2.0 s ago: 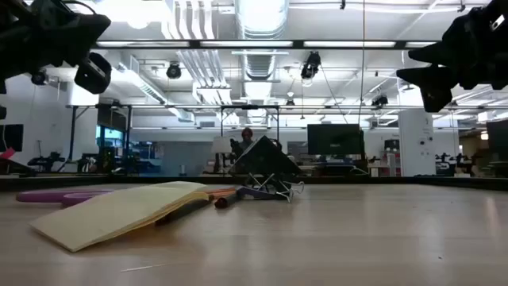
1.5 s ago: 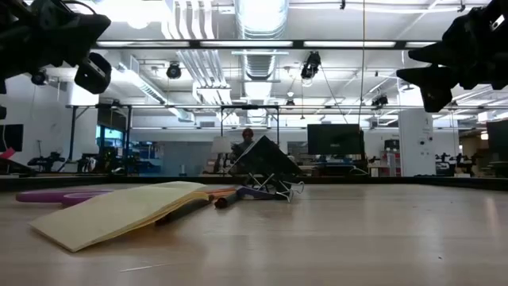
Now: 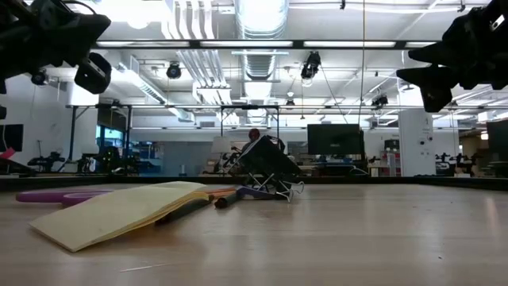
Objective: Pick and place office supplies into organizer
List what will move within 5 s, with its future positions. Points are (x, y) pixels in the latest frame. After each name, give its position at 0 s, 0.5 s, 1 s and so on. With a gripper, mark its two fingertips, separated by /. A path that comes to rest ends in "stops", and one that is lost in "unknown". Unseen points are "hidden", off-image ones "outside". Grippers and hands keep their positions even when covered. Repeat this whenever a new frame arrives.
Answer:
robot's left gripper: (111, 33)/(111, 33) (111, 33)/(111, 33) (111, 33)/(111, 33) (111, 33)/(111, 33) (111, 33)/(111, 33) outside outside (148, 61)/(148, 61) (169, 104)/(169, 103) (186, 142)/(195, 125) (214, 167)/(225, 152)
robot's right gripper: (407, 58)/(397, 73) (407, 58)/(397, 73) (407, 58)/(397, 73) (411, 10)/(399, 34) (354, 12)/(350, 37) (355, 4)/(354, 28) outside/(347, 17) (343, 7)/(345, 28) (347, 41)/(354, 60) (347, 43)/(358, 70) (348, 44)/(359, 71)

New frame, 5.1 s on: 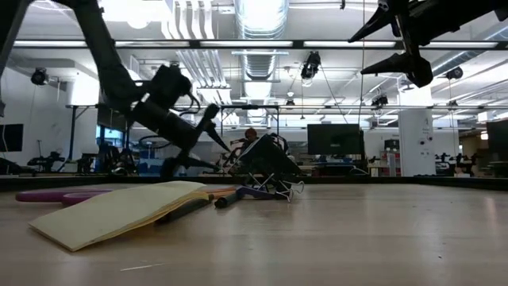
black mesh desk organizer: (268, 161) (268, 161) (268, 161) (268, 161) (268, 161) (268, 161) (268, 161) (268, 161) (270, 161) (286, 160) (304, 160)
robot's left gripper: (220, 165)/(230, 150) (217, 169)/(226, 155) (221, 150)/(229, 137) (197, 99)/(204, 85) (180, 94)/(187, 79) (175, 100)/(183, 86) (177, 109)/(185, 95) (182, 107)/(190, 94) (181, 108)/(189, 94) (180, 112)/(188, 99) (178, 118)/(187, 105)
robot's right gripper: (348, 44)/(359, 71) (347, 49)/(359, 74) (338, 58)/(351, 79) (284, 94)/(299, 105) (257, 118)/(263, 120) (248, 135)/(251, 134) (253, 135)/(255, 134) (251, 136)/(251, 136) (252, 138)/(252, 138) (266, 143)/(267, 143) (290, 140)/(291, 139)

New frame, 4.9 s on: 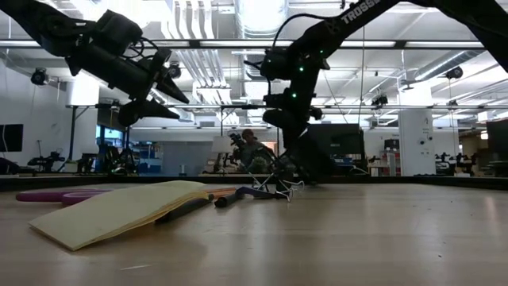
robot's left gripper: (178, 115)/(187, 102) (201, 134)/(209, 120) (240, 161)/(247, 145) (248, 160)/(249, 159) (248, 160)/(248, 160) (252, 177)/(252, 177) (265, 173)/(265, 173) (267, 172)/(267, 172) (282, 150)/(282, 150) (295, 138)/(295, 137) (296, 105)/(296, 105)
robot's right gripper: (286, 146)/(287, 145) (308, 123)/(309, 123) (297, 121)/(298, 121) (298, 121)/(299, 121) (296, 120)/(297, 120) (294, 121)/(295, 121) (305, 136)/(306, 136) (311, 149)/(312, 150) (311, 161)/(312, 161) (313, 170)/(314, 170) (316, 138)/(317, 139)

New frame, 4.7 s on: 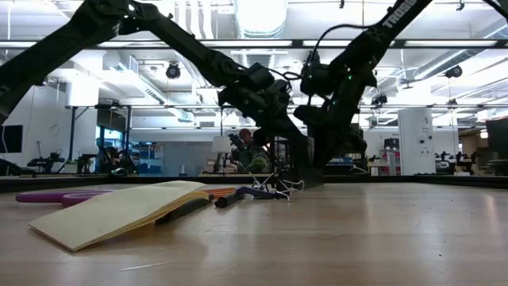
black mesh desk organizer: (298, 162) (297, 162) (297, 161) (301, 163) (306, 165) (303, 165) (303, 165) (296, 166) (279, 167) (274, 167) (269, 167)
black binder clip: (259, 184) (259, 184) (259, 184) (253, 185) (246, 185) (240, 185) (240, 185) (240, 185) (240, 185) (234, 185) (228, 186)
robot's left gripper: (298, 134)/(298, 134) (285, 112)/(285, 112) (267, 138)/(267, 138) (275, 147)/(275, 147) (295, 129)/(295, 129) (281, 135)/(281, 135) (254, 163)/(254, 163) (274, 161)/(274, 161) (288, 137)/(288, 137) (259, 142)/(259, 142) (266, 160)/(266, 160)
robot's right gripper: (315, 166)/(316, 167) (312, 127)/(313, 128) (310, 136)/(311, 137) (312, 137)/(313, 138) (329, 149)/(330, 150) (337, 133)/(339, 133) (335, 132)/(337, 132) (326, 153)/(327, 153) (302, 140)/(303, 140) (302, 123)/(302, 124) (300, 123)/(301, 124)

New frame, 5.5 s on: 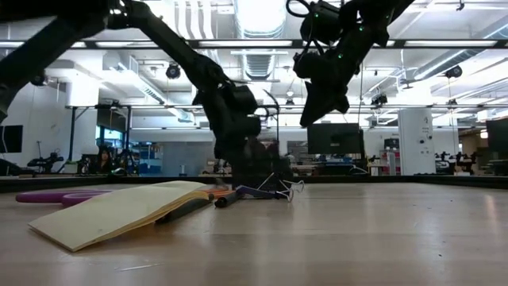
black mesh desk organizer: (264, 167) (278, 167) (278, 167) (278, 167) (276, 167) (271, 167) (271, 167) (275, 166) (283, 166) (277, 166) (272, 166)
black binder clip: (222, 186) (209, 185) stops
robot's left gripper: (247, 171)/(247, 171) (269, 132)/(269, 132) (235, 153)/(235, 153) (243, 165)/(243, 165) (231, 172)/(231, 171) (221, 150)/(221, 150) (217, 154)/(217, 154) (223, 161)/(223, 161) (217, 159)/(217, 159) (235, 148)/(235, 148) (211, 146)/(211, 146)
robot's right gripper: (301, 126)/(302, 126) (310, 137)/(311, 137) (310, 132)/(311, 133) (311, 153)/(312, 154) (317, 177)/(319, 177) (328, 171)/(329, 171) (332, 162)/(333, 162) (327, 170)/(328, 170) (332, 163)/(333, 163) (328, 162)/(329, 162) (334, 144)/(335, 144)

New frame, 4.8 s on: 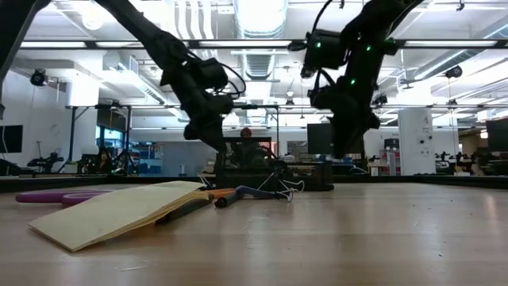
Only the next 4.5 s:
black binder clip: (206, 184) (206, 184) (206, 184) (206, 184) (206, 184) (206, 184) (206, 183) (205, 179) (203, 161) (201, 142)
robot's left gripper: (222, 151)/(222, 151) (196, 147)/(197, 146) (193, 156)/(198, 151) (201, 173)/(207, 167) (198, 177)/(204, 171) (196, 179)/(198, 177) (202, 176)/(202, 176) (203, 177)/(206, 174) (204, 174)/(204, 174) (208, 130)/(208, 130)
robot's right gripper: (337, 158)/(338, 158) (326, 128)/(327, 128) (327, 134)/(332, 136) stops

